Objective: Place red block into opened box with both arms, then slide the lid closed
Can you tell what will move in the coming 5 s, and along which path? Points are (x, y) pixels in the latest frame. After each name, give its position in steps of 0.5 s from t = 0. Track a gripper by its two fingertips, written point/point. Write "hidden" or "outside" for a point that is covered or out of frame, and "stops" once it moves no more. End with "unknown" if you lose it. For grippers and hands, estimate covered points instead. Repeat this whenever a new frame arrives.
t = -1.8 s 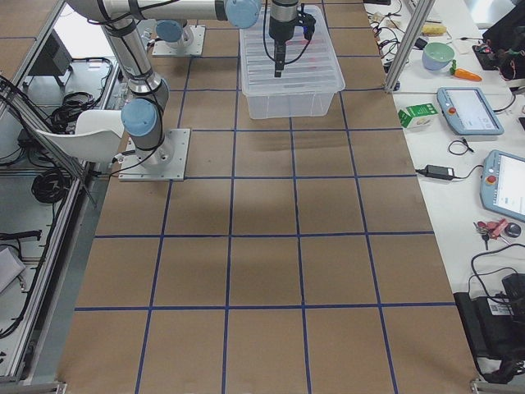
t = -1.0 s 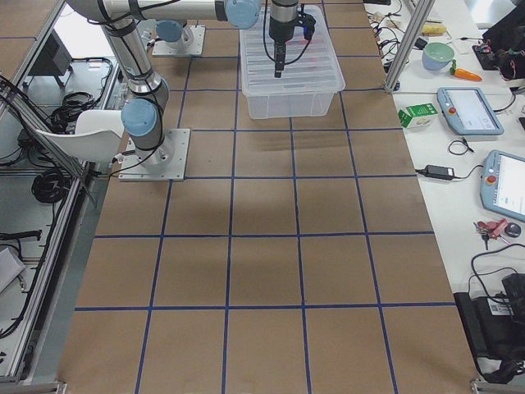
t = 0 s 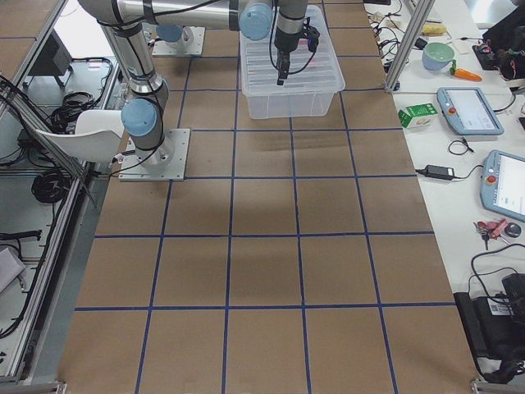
clear plastic box lid: (286, 48) (286, 48) (286, 48) (287, 49) (287, 50) (288, 54) (288, 58) (289, 62) (290, 67) (290, 73) (290, 76)
robot's left gripper: outside outside outside outside outside outside outside (275, 7)/(276, 15) (274, 13)/(276, 21) (274, 19)/(275, 22) (276, 8)/(277, 11)
robot's right gripper: (279, 67)/(279, 84) (295, 76)/(296, 92) (302, 81)/(305, 98) (306, 88)/(309, 105) (308, 93)/(311, 109) (310, 97)/(312, 114) (311, 102)/(312, 119) (311, 106)/(313, 123) (313, 113)/(314, 130) (312, 120)/(314, 138) (312, 123)/(314, 141)

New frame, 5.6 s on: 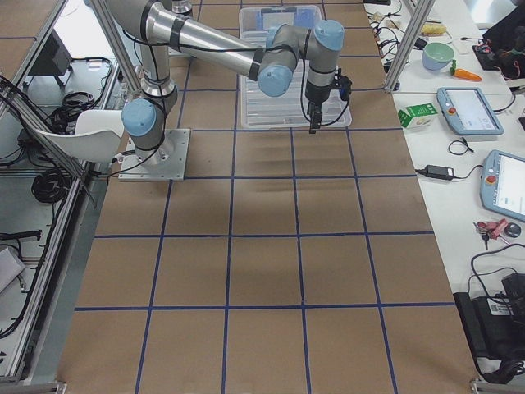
robot's left gripper: outside outside (274, 18)/(274, 21) (272, 27)/(272, 31) (272, 29)/(272, 34) (273, 27)/(274, 32) (280, 6)/(282, 15) outside outside outside outside
robot's right gripper: (311, 116)/(313, 134) (301, 95)/(303, 112) (294, 90)/(296, 108) (294, 91)/(295, 109) (293, 92)/(295, 109) (292, 92)/(294, 110) (293, 96)/(295, 114) (295, 112)/(297, 132) (296, 124)/(299, 144) (289, 133)/(291, 153) (286, 133)/(288, 153)

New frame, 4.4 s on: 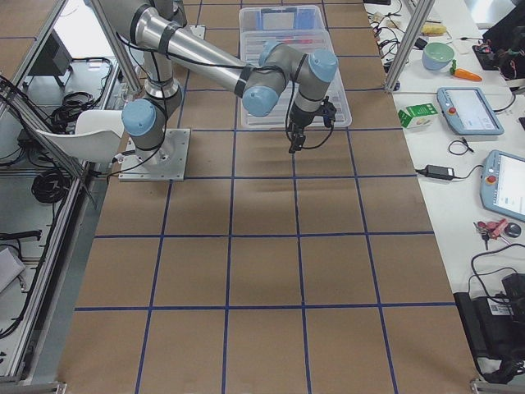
clear plastic box lid: (290, 77) (289, 76) (289, 74) (289, 72) (288, 65) (287, 58) (286, 51) stops
robot's right gripper: (291, 132)/(292, 151) (287, 134)/(288, 153) (285, 130)/(287, 150) (283, 127)/(284, 147) (284, 119)/(284, 137) (284, 110)/(284, 126) (283, 102)/(283, 118) (282, 97)/(282, 113) (282, 96)/(282, 112) (282, 96)/(282, 111) (288, 86)/(288, 101)

